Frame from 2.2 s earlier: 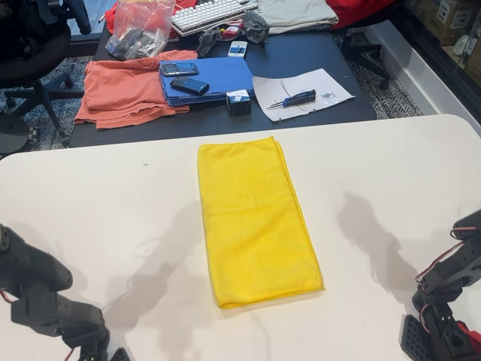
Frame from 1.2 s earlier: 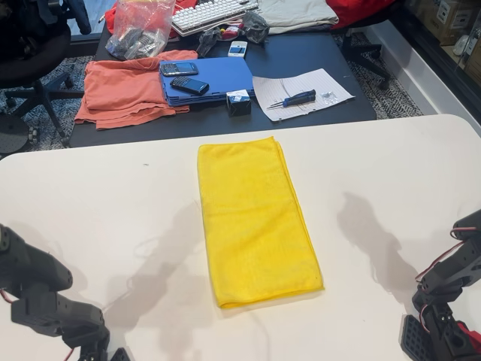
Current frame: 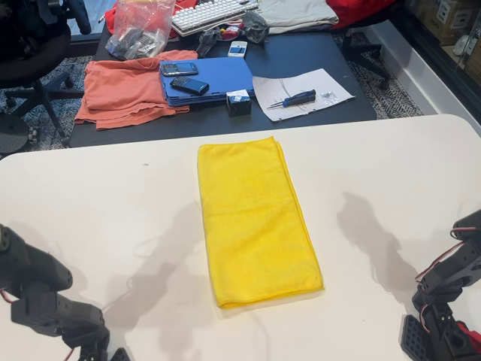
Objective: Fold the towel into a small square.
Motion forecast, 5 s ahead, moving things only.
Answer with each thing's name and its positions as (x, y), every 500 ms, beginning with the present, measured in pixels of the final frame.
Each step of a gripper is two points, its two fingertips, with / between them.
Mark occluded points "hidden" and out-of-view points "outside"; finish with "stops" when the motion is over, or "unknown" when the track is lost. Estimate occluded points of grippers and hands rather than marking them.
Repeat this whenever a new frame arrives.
yellow towel: (256, 224) (256, 224) (256, 224) (256, 224) (256, 224) (256, 224) (256, 225) (251, 238) (245, 251) (241, 254) (238, 242)
left gripper: outside outside outside (101, 109)/(95, 120) (200, 227)/(186, 234) (223, 298)/(203, 301) (225, 305)/(210, 307) (221, 300)/(210, 302) (217, 295)/(209, 297) (211, 275)/(205, 278) (203, 234)/(197, 237)
right gripper: outside outside outside outside (383, 75)/(396, 97) (387, 77)/(400, 98) (392, 76)/(404, 98) (385, 81)/(398, 104) (378, 87)/(391, 109) (374, 90)/(388, 113) (374, 90)/(388, 113)

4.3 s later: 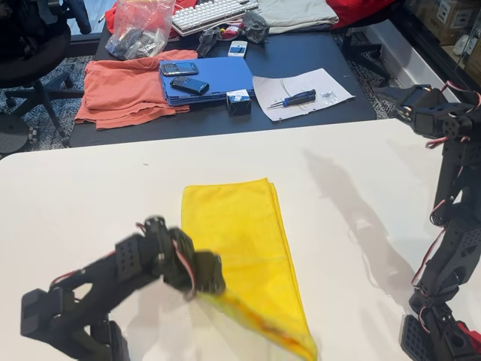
yellow towel: (242, 259) (239, 247) (236, 234) (233, 226) stops
left gripper: (215, 292)/(208, 294) (206, 251)/(200, 254) (198, 210)/(193, 213) (194, 182)/(187, 188) (198, 175)/(186, 186) (201, 168)/(185, 184) (174, 136)/(158, 156) (97, 103)/(86, 126) (46, 99)/(37, 123) (44, 97)/(36, 121) (36, 94)/(30, 119)
right gripper: (374, 90)/(388, 113) (374, 90)/(388, 113) (374, 90)/(388, 113) (374, 90)/(388, 113) (374, 91)/(388, 113) (374, 92)/(388, 113) (360, 102)/(368, 121) (305, 137)/(310, 147) (258, 170)/(274, 175) (261, 184)/(278, 188) (264, 197)/(281, 200)

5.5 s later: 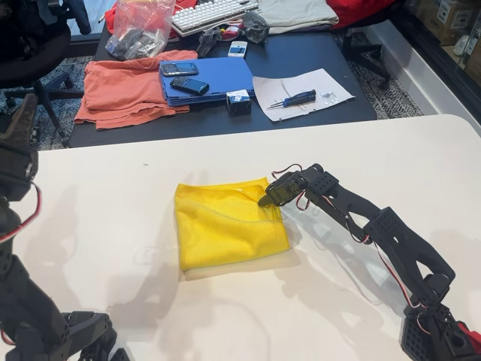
left gripper: (32, 95)/(27, 119) (32, 95)/(27, 119) (56, 96)/(48, 120) (58, 95)/(50, 119) (60, 95)/(51, 119) (60, 95)/(51, 119) (60, 95)/(51, 119) (60, 95)/(51, 119) (59, 95)/(51, 119) (55, 95)/(47, 119) (48, 96)/(41, 120)
right gripper: (259, 205)/(277, 208) (252, 211)/(271, 212) (265, 185)/(268, 189) (266, 181)/(269, 185) (267, 177)/(271, 181) (264, 173)/(273, 179) (262, 170)/(275, 177) (261, 170)/(276, 177) (266, 182)/(273, 187) (269, 201)/(274, 205) (271, 225)/(277, 228)

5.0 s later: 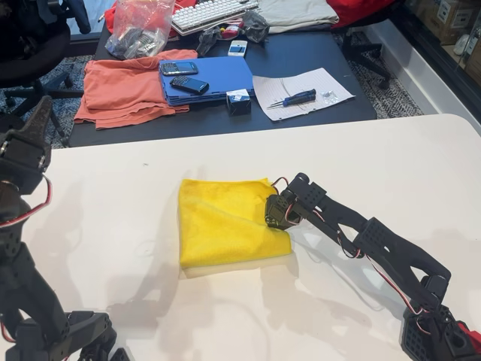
left gripper: (48, 96)/(41, 120) (46, 97)/(39, 121) (38, 100)/(32, 124) (36, 102)/(29, 126) (37, 102)/(30, 126) (36, 102)/(29, 126) (35, 102)/(29, 126) (35, 102)/(29, 126) (37, 102)/(30, 126) (121, 129)/(111, 147) (171, 141)/(158, 157)
right gripper: (271, 225)/(277, 228) (267, 206)/(272, 208) (263, 217)/(268, 219) (262, 230)/(267, 232) (269, 245)/(274, 249) (266, 252)/(272, 255) (265, 252)/(271, 255) (250, 246)/(274, 250) (240, 227)/(265, 234) (274, 177)/(294, 187) (293, 151)/(309, 161)

